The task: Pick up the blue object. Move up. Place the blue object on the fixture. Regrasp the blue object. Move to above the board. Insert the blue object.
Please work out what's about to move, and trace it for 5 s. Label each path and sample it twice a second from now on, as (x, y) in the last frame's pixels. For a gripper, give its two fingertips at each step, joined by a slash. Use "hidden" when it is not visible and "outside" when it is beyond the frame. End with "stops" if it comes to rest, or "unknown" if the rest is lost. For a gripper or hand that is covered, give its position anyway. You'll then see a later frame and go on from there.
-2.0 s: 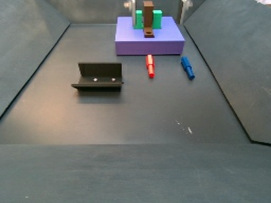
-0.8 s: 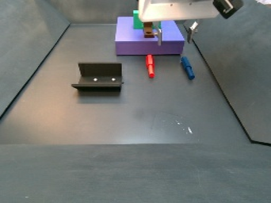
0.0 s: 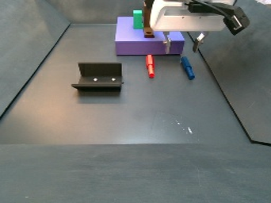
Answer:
blue peg: (188, 68) (188, 68) (188, 68) (188, 67) (188, 66) (190, 63) (190, 61) (187, 56) (183, 52) (176, 49) (164, 46)
gripper: (167, 51)/(192, 51) (168, 56)/(193, 57) (171, 61)/(195, 61) (175, 63)/(191, 63) (178, 62)/(189, 62) (178, 59)/(189, 60) (181, 58)/(192, 58) (185, 44)/(197, 44) (177, 46)/(189, 46) (164, 45)/(177, 44) (152, 37)/(164, 36)

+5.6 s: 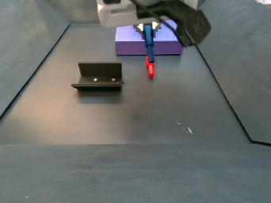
blue peg: (149, 43) (139, 49) (129, 55) (118, 58) (106, 60) (99, 63) (99, 66) stops
gripper: (140, 36)/(153, 35) (139, 39)/(152, 38) (123, 46)/(137, 46) (108, 43)/(122, 44) (94, 45)/(108, 47) (93, 52)/(107, 53) (90, 57)/(103, 57) (90, 55)/(103, 54) (80, 54)/(110, 54) (77, 37)/(109, 39) (84, 31)/(116, 33)

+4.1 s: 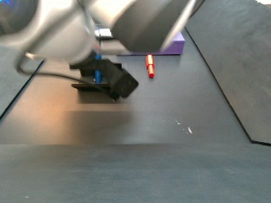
gripper: (79, 52)/(110, 52) (79, 35)/(111, 37) (86, 31)/(117, 33) (87, 33)/(117, 32) (79, 29)/(110, 25) (67, 20)/(101, 17) (66, 20)/(101, 17) (65, 21)/(100, 19) (67, 34)/(101, 33) (77, 52)/(108, 52) (80, 60)/(110, 60)

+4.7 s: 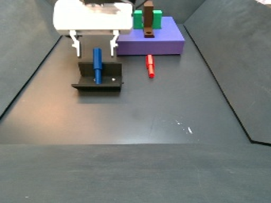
blue peg: (97, 65) (97, 65) (97, 65) (97, 65) (97, 65) (91, 34) hidden hidden hidden hidden hidden
gripper: (79, 57)/(110, 56) (80, 60)/(111, 60) (89, 60)/(103, 60) (90, 60)/(104, 60) (90, 60)/(104, 60) (83, 31)/(98, 32) outside outside outside stops

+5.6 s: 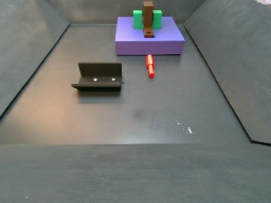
blue peg: hidden hidden hidden (144, 0) (144, 4) (144, 6) (144, 6) (147, 6) (147, 7) (146, 7) (146, 12)
gripper: outside outside outside outside outside outside outside outside outside outside (139, 4)/(148, 2)

